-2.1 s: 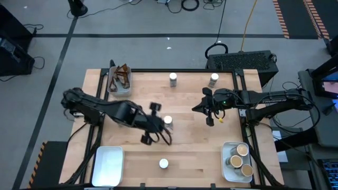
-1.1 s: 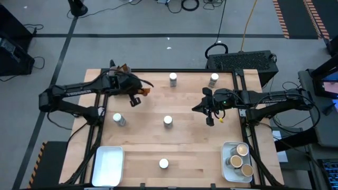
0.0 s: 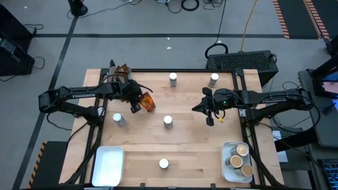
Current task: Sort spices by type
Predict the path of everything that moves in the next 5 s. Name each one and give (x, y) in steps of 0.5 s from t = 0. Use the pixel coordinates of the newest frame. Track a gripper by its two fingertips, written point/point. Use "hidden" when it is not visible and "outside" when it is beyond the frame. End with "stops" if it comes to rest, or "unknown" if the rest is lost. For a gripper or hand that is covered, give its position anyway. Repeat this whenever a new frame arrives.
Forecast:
orange spice packet: (148, 102) (148, 103) (145, 96) (136, 89) (127, 85) (122, 83) hidden hidden hidden hidden (117, 87)
robot's left gripper: (139, 97)/(141, 101) (141, 99)/(141, 99) (143, 92)/(143, 92) (132, 83)/(132, 83) (122, 79)/(122, 79) (117, 75)/(117, 75) (118, 78)/(118, 78) (118, 83)/(118, 83) (119, 81)/(119, 84) (122, 76)/(122, 84) (133, 79)/(135, 87)

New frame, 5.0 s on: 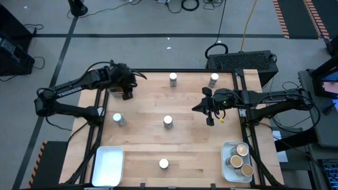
white-capped spice jar: (168, 122) (168, 122) (168, 122) (168, 122) (168, 122) (168, 122) (168, 122) (168, 122) (168, 122) (166, 123) (153, 125)
robot's left gripper: (133, 78)/(135, 86) (144, 99)/(145, 107) (153, 115)/(153, 124) (159, 113)/(160, 122) (170, 110)/(169, 119) (173, 109)/(172, 120) (173, 113)/(172, 124) (171, 115)/(170, 126) (171, 116)/(170, 126) (170, 116)/(169, 123) (163, 114)/(162, 122)

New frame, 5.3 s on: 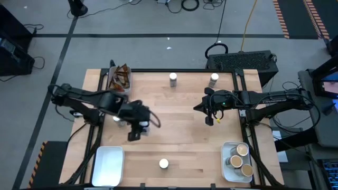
white-capped spice jar: (144, 127) hidden hidden hidden hidden hidden hidden hidden (102, 150) stops
robot's left gripper: (147, 121)/(146, 130) (124, 136)/(125, 144) (112, 147)/(113, 155) (112, 150)/(112, 158) (108, 148)/(109, 156) (106, 149)/(107, 157) (104, 144)/(107, 157) (108, 142)/(111, 155) (133, 124)/(137, 137) (167, 98)/(170, 111) (188, 83)/(191, 94)
robot's right gripper: (193, 109)/(193, 109) (193, 109)/(193, 109) (193, 109)/(193, 109) (193, 109)/(193, 109) (193, 109)/(193, 109) (193, 109)/(193, 109) (193, 109)/(193, 109) (193, 109)/(193, 109) (193, 109)/(193, 109) (193, 107)/(193, 107) (196, 94)/(196, 94)

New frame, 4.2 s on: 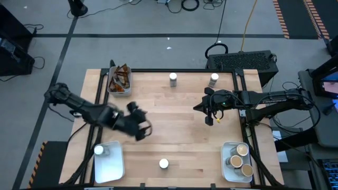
white-capped spice jar: (213, 80) (213, 80) (213, 80) (213, 80) (213, 80) (210, 84) (204, 89) (197, 98) (191, 106) (190, 109) (190, 109)
robot's left gripper: (147, 113)/(151, 126) (178, 90)/(181, 102) (186, 81)/(189, 92) (185, 78)/(189, 89) (188, 85)/(191, 96) (189, 86)/(192, 97) (187, 86)/(190, 97) (187, 90)/(191, 101) (190, 98)/(193, 109) stops
robot's right gripper: (193, 109)/(193, 109) (194, 104)/(194, 104) (203, 80)/(203, 80) (219, 67)/(219, 67) (217, 73)/(217, 73) (213, 78)/(213, 78) (206, 84)/(206, 84) (199, 92)/(199, 92) (194, 101)/(194, 101) (192, 100)/(192, 100) (204, 91)/(204, 91)

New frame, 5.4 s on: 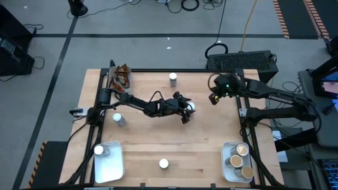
white-capped spice jar: (190, 109) (191, 110) (180, 111) (163, 114) (144, 126) (124, 141) (121, 144) (119, 146) (117, 147) (114, 147) (112, 147)
robot's left gripper: (191, 99)/(195, 110) (193, 101)/(196, 110) (193, 104)/(195, 111) (174, 107)/(172, 115) (140, 121)/(137, 129) (130, 138)/(126, 146) (124, 144)/(121, 152) (122, 145)/(119, 152) stops
robot's right gripper: (210, 90)/(210, 90) (210, 91)/(210, 91) (209, 92)/(209, 92) (209, 92)/(209, 92) (207, 92)/(207, 92) (201, 98)/(201, 98) (197, 103)/(197, 103) stops

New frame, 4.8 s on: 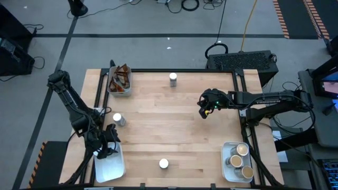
robot's left gripper: (121, 142)/(118, 153) (120, 145)/(117, 155) (122, 145)/(120, 153) (123, 149)/(123, 150) (121, 149)/(121, 149) (117, 149)/(117, 149) (119, 150)/(119, 150) (120, 122)/(120, 122) (119, 113)/(119, 113) (118, 108)/(121, 113) (116, 108)/(120, 117)

